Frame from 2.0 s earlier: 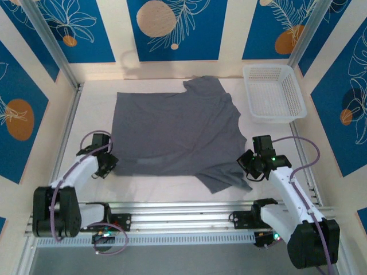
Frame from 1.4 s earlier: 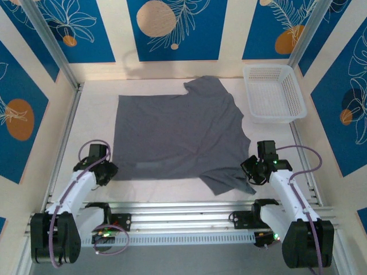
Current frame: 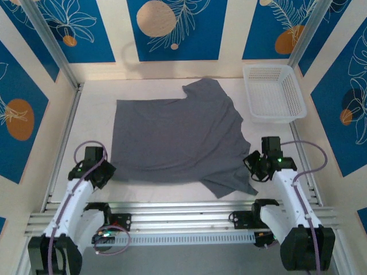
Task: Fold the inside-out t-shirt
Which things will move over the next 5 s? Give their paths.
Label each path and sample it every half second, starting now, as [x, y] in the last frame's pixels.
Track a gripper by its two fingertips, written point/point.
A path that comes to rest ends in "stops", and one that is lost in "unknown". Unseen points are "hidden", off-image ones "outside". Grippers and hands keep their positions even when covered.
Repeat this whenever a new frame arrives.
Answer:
gray t-shirt: [183, 140] [184, 132] [185, 127] [185, 127] [185, 127] [185, 127] [183, 125] [182, 123] [181, 124] [177, 136] [177, 151]
robot's left gripper: [108, 174]/[108, 174] [107, 154]/[107, 154] [111, 146]/[111, 146] [107, 145]/[113, 140] [121, 141]/[131, 136] [120, 144]/[131, 139] [120, 145]/[131, 140] [124, 147]/[130, 143] [132, 143]/[132, 143] [119, 164]/[119, 164] [112, 169]/[114, 167]
robot's right gripper: [248, 165]/[248, 165] [247, 143]/[248, 143] [245, 134]/[245, 135] [245, 129]/[251, 136] [244, 162]/[250, 170] [242, 163]/[242, 163] [229, 118]/[229, 119] [227, 110]/[232, 115] [220, 143]/[220, 144] [215, 157]/[216, 158] [219, 158]/[225, 161]

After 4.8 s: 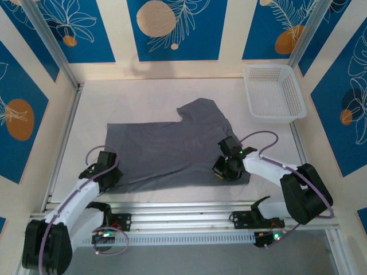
robot's left gripper: [113, 178]/[113, 178] [108, 145]/[116, 140] [110, 147]/[118, 142] [110, 149]/[119, 144] [114, 124]/[123, 120] [109, 122]/[116, 117] [106, 125]/[114, 120] [111, 126]/[111, 126] [108, 127]/[108, 127] [104, 125]/[104, 125] [101, 134]/[101, 134]
robot's right gripper: [218, 173]/[219, 173] [220, 111]/[229, 114] [222, 117]/[229, 119] [222, 117]/[223, 117] [222, 110]/[223, 110] [221, 109]/[221, 110] [221, 110]/[221, 110] [221, 111]/[221, 111] [228, 110]/[228, 110] [233, 121]/[233, 121] [236, 120]/[236, 120]

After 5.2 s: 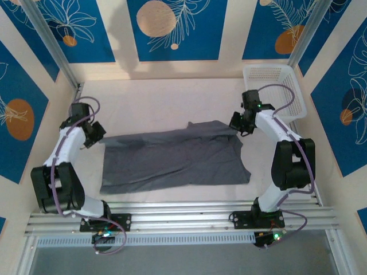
robot's left gripper: [98, 137]/[98, 137] [96, 158]/[103, 151] [112, 143]/[124, 136] [117, 149]/[129, 143] [117, 149]/[130, 143] [119, 149]/[132, 143] [133, 151]/[147, 146] [138, 153]/[152, 149] stops
robot's right gripper: [235, 127]/[235, 127] [232, 138]/[240, 142] [216, 116]/[229, 119] [217, 126]/[218, 126] [225, 128]/[226, 129] [214, 137]/[227, 141] [206, 148]/[215, 149] [205, 150]/[205, 150] [198, 155]/[209, 156] [207, 145]/[213, 147] [205, 149]/[207, 149]

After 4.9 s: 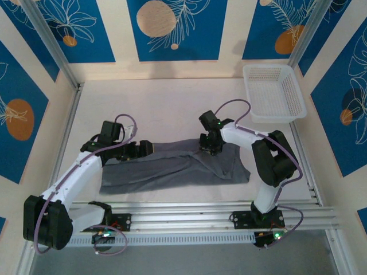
gray t-shirt: [177, 164] [177, 164] [177, 164] [175, 163] [166, 155] [154, 146] stops
robot's left gripper: [138, 154]/[153, 150] [138, 154]/[153, 151] [140, 153]/[140, 153] [131, 153]/[131, 153] [146, 121]/[146, 121] [159, 100]/[159, 100] [131, 95]/[143, 86] [120, 167]/[134, 159] [123, 188]/[135, 178] [130, 186]/[137, 180] [131, 187]/[137, 181]
robot's right gripper: [203, 148]/[208, 149] [193, 159]/[194, 159] [213, 145]/[214, 145] [219, 154]/[219, 154] [198, 161]/[198, 161] [158, 172]/[158, 172] [173, 157]/[178, 158] [187, 172]/[193, 174] [183, 175]/[184, 175] stops

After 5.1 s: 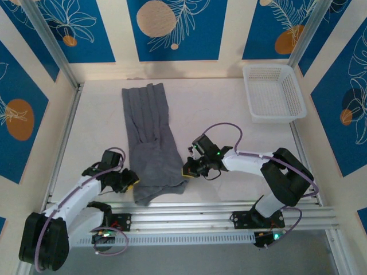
gray t-shirt: [152, 146] [154, 143] [156, 141] [154, 123] [153, 117] [154, 116] [154, 117] [160, 135] [170, 162] stops
robot's left gripper: [133, 185]/[137, 181] [135, 183]/[136, 182] [135, 182]/[135, 182] [127, 126]/[127, 126] [129, 107]/[137, 100] [124, 126]/[135, 117] [135, 137]/[142, 132] [144, 148]/[144, 148] [136, 177]/[144, 169] [142, 167]/[150, 161] [148, 158]/[150, 157]
robot's right gripper: [183, 174]/[183, 174] [184, 175]/[184, 175] [192, 185]/[192, 185] [177, 113]/[177, 114] [167, 92]/[177, 95] [179, 113]/[192, 117] [172, 129]/[179, 131] [183, 145]/[184, 145] [195, 167]/[203, 169] [189, 153]/[193, 155] [189, 149]/[189, 150]

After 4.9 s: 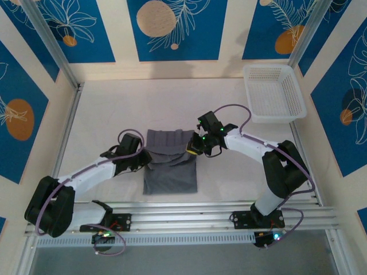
gray t-shirt: [170, 162] [170, 162] [171, 160] [171, 161] [170, 161] [170, 161] [167, 118] [167, 120] [170, 147] [171, 142] [172, 142]
robot's left gripper: [148, 160]/[150, 159] [149, 137]/[154, 132] [135, 125]/[150, 119] [145, 135]/[159, 132] [149, 134]/[155, 132] [156, 131]/[156, 131] [152, 93]/[152, 93] [149, 152]/[149, 152] [143, 140]/[143, 140] [149, 132]/[149, 132] [136, 120]/[147, 116]
robot's right gripper: [188, 150]/[189, 150] [193, 131]/[196, 133] [197, 131]/[206, 135] [188, 132]/[195, 135] [186, 132]/[192, 134] [187, 134]/[187, 134] [183, 100]/[184, 100] [188, 150]/[188, 150] [192, 136]/[193, 136] [190, 127]/[192, 128] [194, 121]/[205, 125]

